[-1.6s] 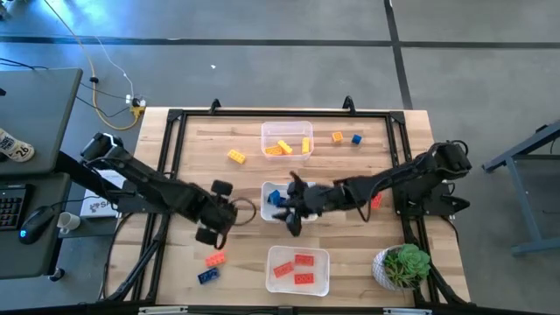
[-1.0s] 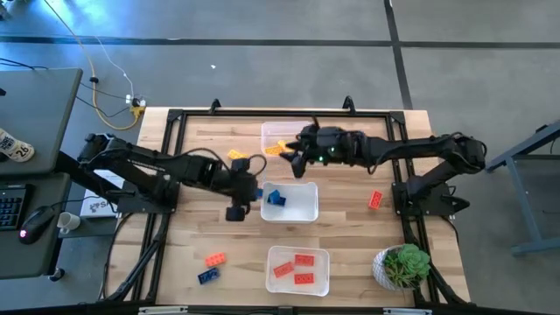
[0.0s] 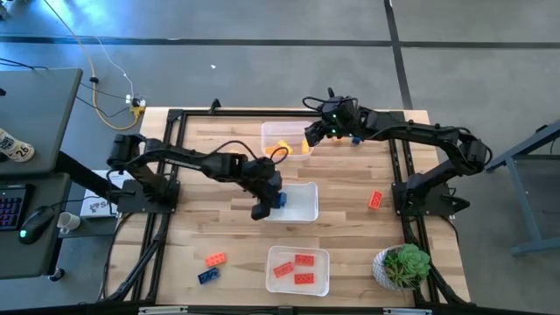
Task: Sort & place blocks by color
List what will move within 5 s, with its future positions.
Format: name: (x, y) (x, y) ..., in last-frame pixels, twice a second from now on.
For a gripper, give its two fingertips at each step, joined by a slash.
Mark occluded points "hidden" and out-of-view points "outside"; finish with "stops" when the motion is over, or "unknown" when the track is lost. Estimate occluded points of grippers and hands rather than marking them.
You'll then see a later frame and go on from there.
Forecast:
long blue brick: (281, 200) (285, 210) (287, 215) stops
robot's left gripper: (280, 199)/(279, 206) (281, 196)/(281, 207) (282, 184)/(282, 195) (276, 157)/(277, 168) (264, 130)/(268, 141) (261, 127)/(265, 137) (261, 127)/(265, 138) (260, 127)/(264, 138) (259, 125)/(264, 136) (249, 121)/(255, 131) (241, 127)/(246, 136)
robot's right gripper: (305, 129)/(313, 124) (308, 131)/(316, 126) (310, 120)/(319, 116) (321, 106)/(329, 104) (322, 108)/(330, 106) (327, 120)/(336, 118) (331, 133)/(340, 131) (333, 137)/(342, 135) (334, 140)/(342, 138) (336, 139)/(341, 137) (336, 121)/(341, 118)

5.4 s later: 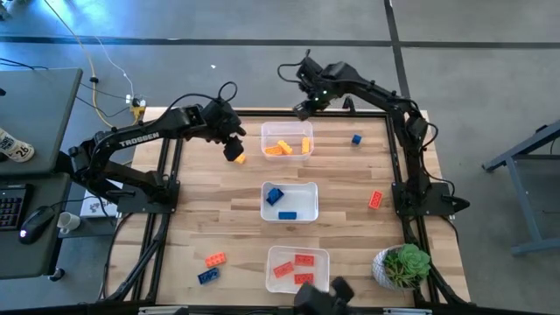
robot's left gripper: (235, 132)/(241, 142) (226, 143)/(232, 152) (226, 162)/(231, 171) (224, 181)/(227, 192) (220, 200)/(223, 212) (213, 215)/(215, 227) (210, 223)/(213, 237) (217, 236)/(220, 250) (214, 247)/(216, 261) stops
robot's right gripper: (308, 114)/(312, 111) (292, 137)/(296, 133) (292, 142)/(296, 137) (291, 146)/(298, 138) (286, 145)/(292, 137) (284, 155)/(291, 147) (284, 184)/(290, 174) (285, 197)/(290, 186) stops

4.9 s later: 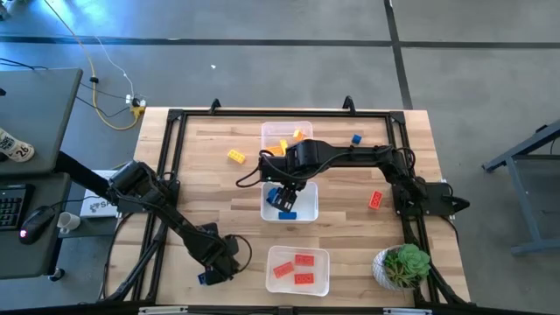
orange-red brick: hidden hidden hidden (236, 259) (245, 258) (263, 256) (274, 255) (278, 258) stops
robot's left gripper: (214, 249)/(216, 262) (215, 252)/(216, 259) (218, 251)/(219, 258) (230, 254)/(230, 261) (243, 254)/(243, 262) (266, 257)/(266, 264) (280, 254)/(279, 263) (282, 254)/(280, 265) (280, 242)/(279, 254) (280, 205)/(280, 217) (265, 161)/(269, 172)
robot's right gripper: (285, 196)/(291, 184) (286, 199)/(292, 188) (289, 205)/(295, 193) (292, 216)/(298, 204) (290, 210)/(297, 198) (293, 202)/(301, 190) (293, 200)/(301, 188) (293, 200)/(301, 188) (295, 206)/(301, 193) (293, 184)/(298, 170) (299, 148)/(304, 135)

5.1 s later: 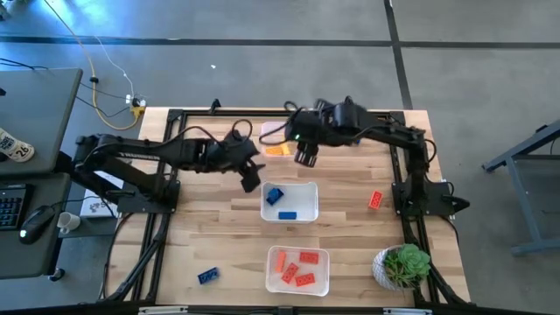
robot's left gripper: (260, 154)/(265, 165) (253, 138)/(259, 148) (252, 137)/(259, 146) (251, 133)/(257, 142) (249, 128)/(255, 138) (248, 126)/(255, 136) (248, 126)/(255, 136) (248, 126)/(255, 136) (248, 126)/(254, 136) (245, 127)/(251, 137) (237, 129)/(243, 138)
robot's right gripper: (302, 140)/(307, 127) (336, 118)/(344, 106) (349, 117)/(358, 109) (348, 124)/(356, 117) (347, 128)/(355, 121) (350, 132)/(358, 125) (350, 138)/(358, 132) (353, 140)/(360, 133) (353, 146)/(360, 140) (357, 150)/(359, 148) (343, 148)/(346, 146)

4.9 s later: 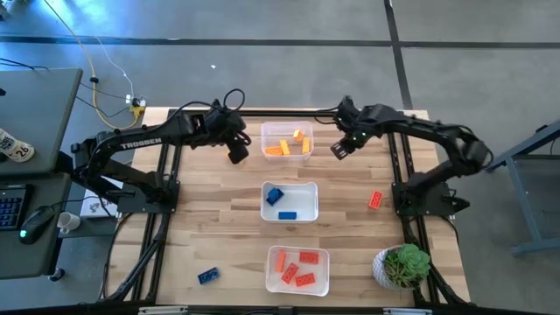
small blue brick: hidden hidden hidden (293, 185) (293, 195) (292, 201) (287, 209) stops
long yellow brick: (236, 156) (236, 156) (236, 156) (236, 156) (236, 156) (236, 156) (236, 156) (237, 157) hidden hidden (273, 137)
robot's left gripper: (239, 129)/(244, 139) (236, 127)/(242, 137) (234, 123)/(238, 135) (236, 138)/(232, 150) (240, 147)/(234, 158) (239, 151)/(233, 161) (236, 155)/(233, 162) (236, 154)/(235, 159) (240, 144)/(240, 150) (264, 130)/(265, 136) (271, 135)/(272, 142)
robot's right gripper: (346, 149)/(349, 147) (320, 150)/(322, 148) (299, 170)/(300, 168) (292, 188)/(293, 186) (292, 199)/(294, 196) (292, 201)/(295, 196) (292, 204)/(296, 199) (292, 199)/(296, 193) (302, 183)/(307, 177) (312, 176)/(317, 170) (314, 174)/(320, 168)

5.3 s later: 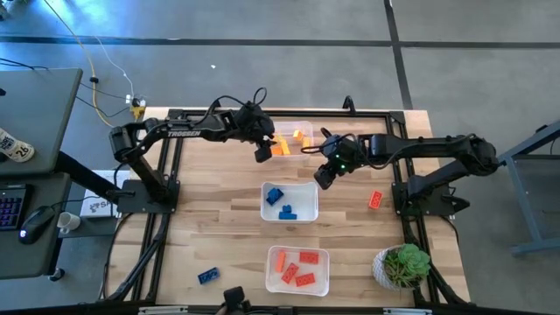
red brick: (375, 199) (375, 199) (375, 199) (375, 199) hidden (375, 199) (373, 201) (369, 202) hidden hidden (330, 192)
robot's left gripper: (273, 134)/(275, 142) (270, 128)/(274, 138) (269, 137)/(271, 148) (269, 138)/(270, 149) (269, 138)/(270, 150) (269, 138)/(270, 150) (270, 139)/(271, 151) (270, 139)/(271, 151) (268, 141)/(269, 153) (257, 146)/(258, 158) (242, 155)/(243, 167)
robot's right gripper: (316, 175)/(322, 169) (333, 178)/(341, 173) (355, 190)/(364, 186) (367, 203)/(377, 201) (371, 198)/(382, 200) (372, 202)/(382, 206) (373, 200)/(382, 205) (371, 203)/(381, 207) (373, 203)/(379, 205) (345, 200)/(351, 201) (319, 204)/(325, 202)

